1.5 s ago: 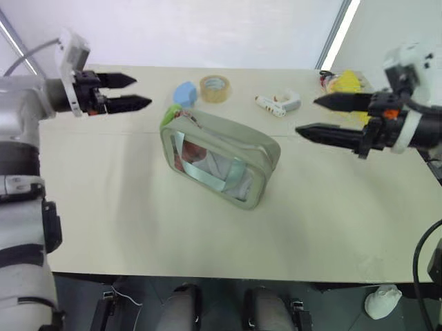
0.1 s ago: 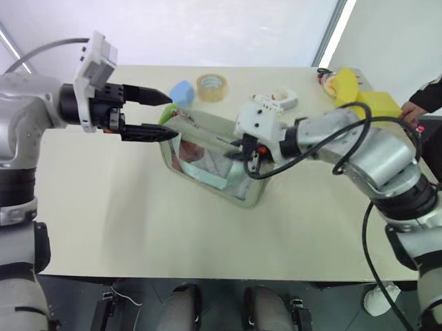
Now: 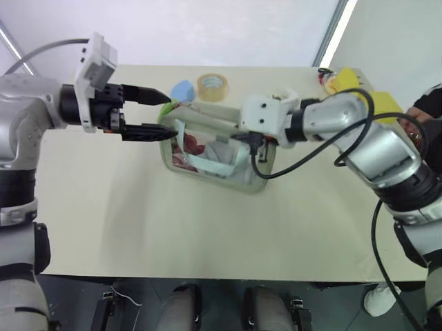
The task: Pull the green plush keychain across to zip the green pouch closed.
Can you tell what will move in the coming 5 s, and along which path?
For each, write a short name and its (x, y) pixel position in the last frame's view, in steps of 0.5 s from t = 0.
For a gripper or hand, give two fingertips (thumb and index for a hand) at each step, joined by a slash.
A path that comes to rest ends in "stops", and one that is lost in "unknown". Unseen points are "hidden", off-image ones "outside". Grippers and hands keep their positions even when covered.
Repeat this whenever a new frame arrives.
green plush keychain: (168, 110) (167, 116) (166, 121) (166, 125) (168, 122) (173, 107) (205, 117) (209, 118) (209, 120) (214, 120) (219, 121)
left gripper: (172, 101)/(178, 133) (159, 101)/(170, 128) (147, 101)/(161, 124) (144, 105)/(163, 123) (162, 111)/(170, 126) (171, 99)/(171, 103) (196, 97)/(203, 111) (163, 118)/(172, 146) (173, 134)/(177, 141) (175, 135)/(179, 143) (178, 136)/(182, 143)
right gripper: (235, 132)/(230, 137) (243, 135)/(238, 143) (252, 137)/(246, 149) (258, 141)/(251, 149) (256, 140)/(250, 148) (255, 139)/(249, 146) (252, 137)/(247, 144) (250, 135)/(245, 143) (250, 135)/(245, 143) (234, 127)/(230, 143) (215, 118)/(211, 143)
human hand: (407, 130)/(414, 140) (418, 134)/(424, 144) (428, 138)/(433, 148) (423, 134)/(428, 143) (417, 132)/(421, 143) outside outside (426, 137)/(430, 147) (427, 143)/(433, 154) outside outside

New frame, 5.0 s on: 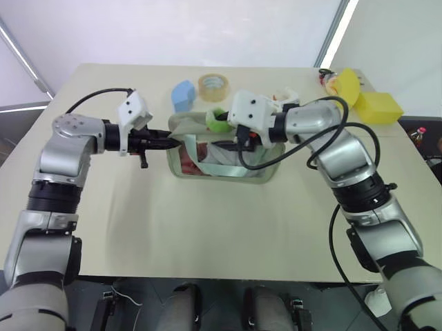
green pouch with clear window: (225, 148) (239, 142) (253, 137) (234, 149) (220, 155) stops
green plush keychain: (219, 121) (237, 106) (256, 91) (231, 106) (212, 119) (210, 120) (207, 118) hidden hidden hidden hidden
left gripper: (178, 136)/(182, 143) (180, 132)/(183, 139) (181, 129)/(184, 135) (177, 126)/(180, 134) (171, 135)/(175, 148) (173, 140)/(176, 146) (174, 144)/(177, 147) stops
right gripper: (215, 118)/(211, 143) (232, 107)/(229, 121) (250, 95)/(246, 100) (229, 107)/(224, 114) (212, 118)/(208, 128) (208, 114)/(201, 132) (202, 115)/(198, 124) (214, 110)/(212, 116) (234, 102)/(232, 106) (255, 93)/(252, 96) (226, 100)/(227, 110)

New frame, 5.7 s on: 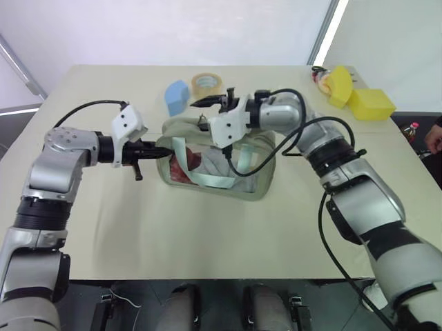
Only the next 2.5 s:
green pouch with clear window: (216, 158) (223, 153) (230, 147) (231, 147) (233, 153) (230, 154)
green plush keychain: hidden hidden (246, 100) (289, 115) hidden hidden
left gripper: (171, 149)/(174, 152) (176, 147)/(180, 150) (182, 145)/(186, 149) stops
right gripper: (189, 105)/(197, 126) (215, 100)/(220, 113) (253, 97)/(254, 102) (296, 115)/(295, 119) (301, 158)/(299, 161) (289, 160)/(288, 163)

